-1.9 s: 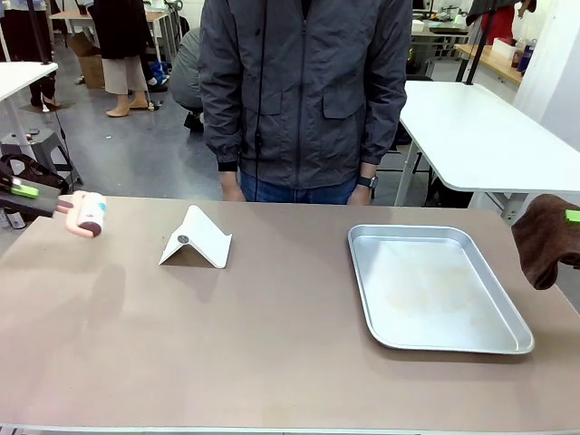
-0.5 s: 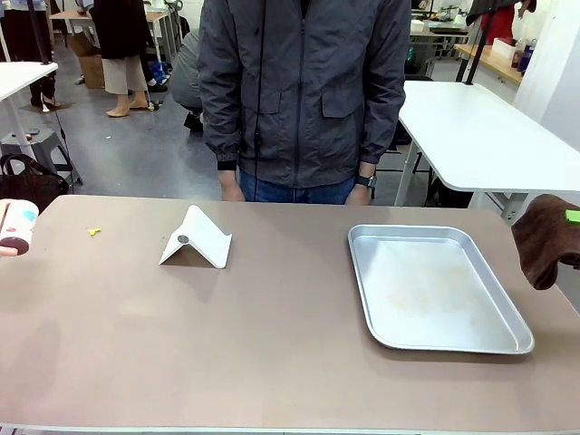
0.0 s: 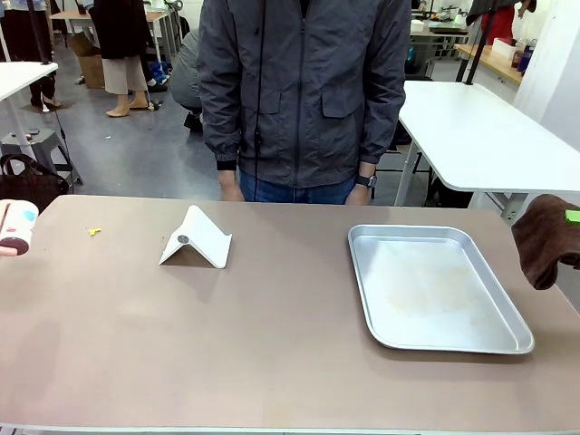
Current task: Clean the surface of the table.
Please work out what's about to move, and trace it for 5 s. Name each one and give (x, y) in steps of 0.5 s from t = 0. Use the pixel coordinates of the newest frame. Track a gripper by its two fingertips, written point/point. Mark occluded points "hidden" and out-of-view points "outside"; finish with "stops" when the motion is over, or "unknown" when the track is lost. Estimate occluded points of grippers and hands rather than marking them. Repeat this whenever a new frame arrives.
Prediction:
pink lint roller with black handle: (4, 225) (11, 217) (25, 215) (34, 217) (42, 219) (58, 218) (79, 215) (100, 213) (87, 200) (59, 192) (26, 213)
yellow paper scrap: (94, 231) (94, 231) (94, 231) (94, 231) (94, 231) (104, 227) (119, 221) (135, 215) (123, 199) (95, 189) (46, 208)
robot's left gripper: outside outside outside (14, 208)/(9, 215) (19, 208)/(14, 215) (37, 207)/(32, 213) (66, 203)/(61, 209) (87, 200)/(82, 206) (82, 198)/(77, 204) (38, 172)/(35, 179) outside

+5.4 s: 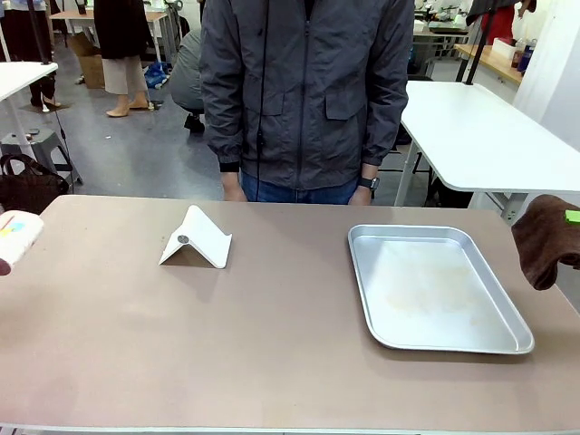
pink lint roller with black handle: (4, 240) (3, 244) (3, 244) (3, 244) (3, 244) (14, 234) (71, 179) (128, 148) (182, 173) (189, 186) (196, 200)
brown cloth: (550, 238) (550, 238) (550, 238) (550, 238) (550, 238) (531, 231) (428, 237) (365, 247) (332, 241) (320, 248) (308, 255)
yellow paper scrap: (5, 231) (3, 236) (3, 236) (3, 236) (3, 236) (28, 226) (105, 179) (163, 147) (213, 178) (217, 192) (220, 206)
robot's left gripper: outside outside outside outside outside outside (35, 163)/(33, 173) (112, 129)/(107, 137) (168, 157)/(162, 164) (164, 159)/(157, 166) (183, 181)/(175, 186)
robot's right gripper: (564, 223)/(566, 218) (564, 223)/(566, 218) (564, 223)/(566, 218) (564, 223)/(566, 218) (564, 223)/(566, 218) (536, 213)/(538, 209) (440, 218)/(440, 214) (364, 232)/(363, 229) (334, 226)/(333, 223) (332, 229)/(331, 225) (307, 241)/(306, 238)

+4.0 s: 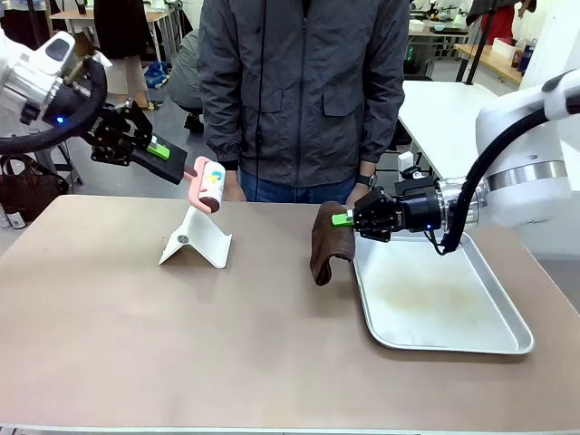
pink lint roller with black handle: (182, 173) (189, 186) (196, 200) (203, 213) (206, 220) (208, 226) (208, 227) stops
brown cloth: (332, 241) (320, 248) (308, 255) (295, 262) (294, 261) (293, 261) (293, 263) (295, 266) (300, 271) (308, 272) (311, 273)
yellow paper scrap: (213, 178) (217, 192) (220, 206) (224, 220) (228, 229) (232, 237) stops
robot's left gripper: (168, 157)/(162, 164) (164, 159)/(157, 166) (183, 181)/(175, 186) (193, 194)/(184, 198) (199, 206)/(190, 209) (200, 207)/(192, 210) (201, 209)/(192, 212) (204, 206)/(185, 214) (201, 204)/(172, 216) (182, 194)/(145, 207) (143, 165)/(111, 187)
robot's right gripper: (334, 226)/(333, 223) (332, 229)/(331, 225) (307, 241)/(306, 238) (293, 249)/(292, 246) (292, 248)/(291, 245) (292, 248)/(290, 245) (291, 250)/(290, 247) (305, 259)/(292, 241) (308, 268)/(293, 255) (327, 254)/(298, 251) (335, 223)/(307, 208)

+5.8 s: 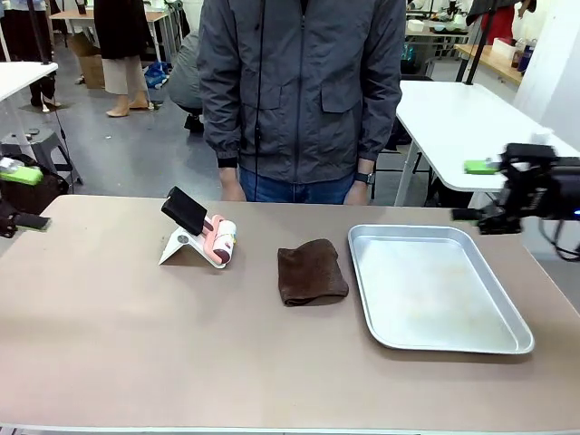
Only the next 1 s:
robot's left gripper: (41, 185)/(51, 226) outside/(18, 205) outside/(23, 207)
robot's right gripper: (446, 215)/(459, 169) (514, 221)/(533, 175) (511, 221)/(532, 174)

